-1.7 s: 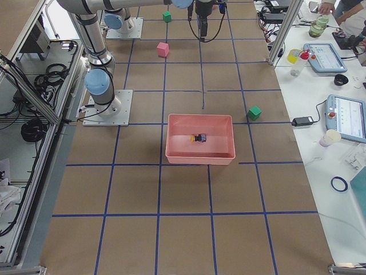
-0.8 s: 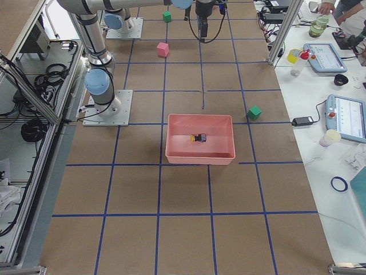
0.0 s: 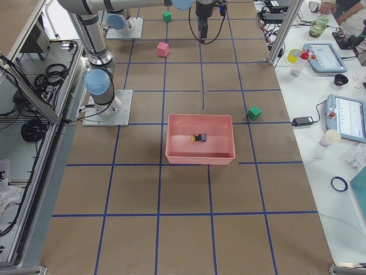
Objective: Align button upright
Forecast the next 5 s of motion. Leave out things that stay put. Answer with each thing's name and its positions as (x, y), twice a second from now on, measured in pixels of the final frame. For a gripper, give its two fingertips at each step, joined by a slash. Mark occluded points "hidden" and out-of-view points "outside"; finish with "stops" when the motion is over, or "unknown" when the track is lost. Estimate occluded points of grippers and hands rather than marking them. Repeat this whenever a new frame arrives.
robot's left gripper: outside/(204, 4) outside outside outside outside stops
robot's right gripper: (201, 32)/(202, 43) (201, 32)/(202, 43) (201, 33)/(202, 44) (203, 35)/(204, 47) (208, 60)/(209, 73) (213, 105)/(215, 120) (212, 121)/(214, 136) (209, 125)/(211, 140) (208, 126)/(210, 141) (205, 129)/(207, 143) (202, 130)/(204, 145)

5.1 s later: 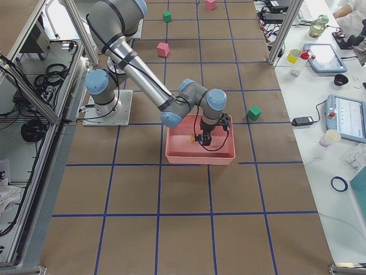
yellow-capped push button: (198, 138) (198, 138) (198, 138) (198, 138) (199, 138) (199, 139) (199, 140) (202, 121) (207, 92) (212, 63) (210, 51)
robot's right gripper: (201, 130)/(203, 145) (200, 130)/(201, 145) (198, 130)/(199, 144) (201, 132)/(203, 146) (201, 134)/(203, 148) (200, 139)/(201, 146) (201, 139)/(202, 145) (202, 129)/(203, 135) (211, 96)/(212, 102) (214, 63)/(216, 68) (210, 48)/(211, 53)

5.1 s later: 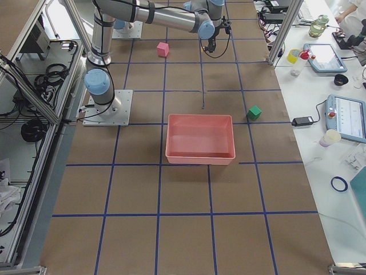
yellow-capped push button: (209, 49) (206, 51) (202, 53) (199, 56) (198, 57) stops
robot's left gripper: outside outside outside outside outside/(188, 2) outside/(181, 5) (173, 5)/(174, 12) (173, 20)/(173, 27) (174, 29)/(174, 36) (177, 36)/(177, 43) (179, 41)/(179, 48)
robot's right gripper: (210, 48)/(211, 52) (206, 51)/(206, 56) (203, 53)/(203, 58) (200, 55)/(201, 60) (200, 51)/(201, 59) (206, 41)/(208, 52) (194, 35)/(195, 46) (198, 31)/(200, 42) (201, 32)/(203, 43) (204, 34)/(206, 46) (204, 36)/(207, 47)

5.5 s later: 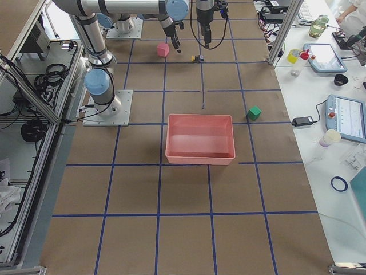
yellow-capped push button: (197, 58) (197, 58) (197, 58) (197, 58) (197, 58) (197, 58) (197, 58) (197, 57) (197, 54) (197, 51) (195, 46)
robot's left gripper: (180, 47)/(181, 53) (183, 51)/(186, 57) (185, 55)/(188, 61) (189, 57)/(191, 63) (190, 56)/(192, 63) (192, 56)/(193, 63) (192, 58)/(193, 64) (194, 60)/(194, 63) (193, 58)/(193, 62) (194, 52)/(194, 56) (190, 45)/(191, 49)

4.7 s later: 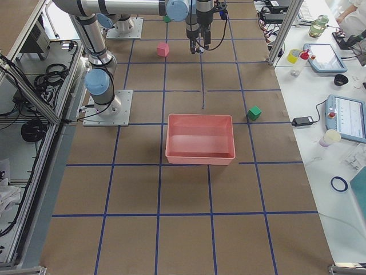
yellow-capped push button: (197, 50) (194, 44) (192, 39) (189, 33) (187, 36) (187, 40) (188, 45) (189, 48) (189, 49) stops
robot's left gripper: (194, 49)/(193, 53) (188, 42)/(189, 46) (187, 33)/(188, 36) (185, 33)/(187, 35) (184, 36)/(187, 38) (184, 40)/(187, 41) (185, 44)/(188, 45) (186, 46)/(190, 48) (187, 47)/(191, 48) stops

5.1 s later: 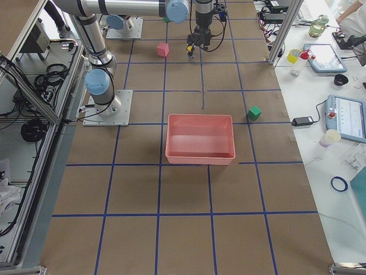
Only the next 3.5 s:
robot's left gripper: (187, 50)/(191, 51) (187, 51)/(190, 52) (186, 51)/(190, 52) (184, 48)/(193, 50) (186, 37)/(194, 41) (194, 22)/(200, 28) (198, 8)/(204, 14) outside/(203, 2)

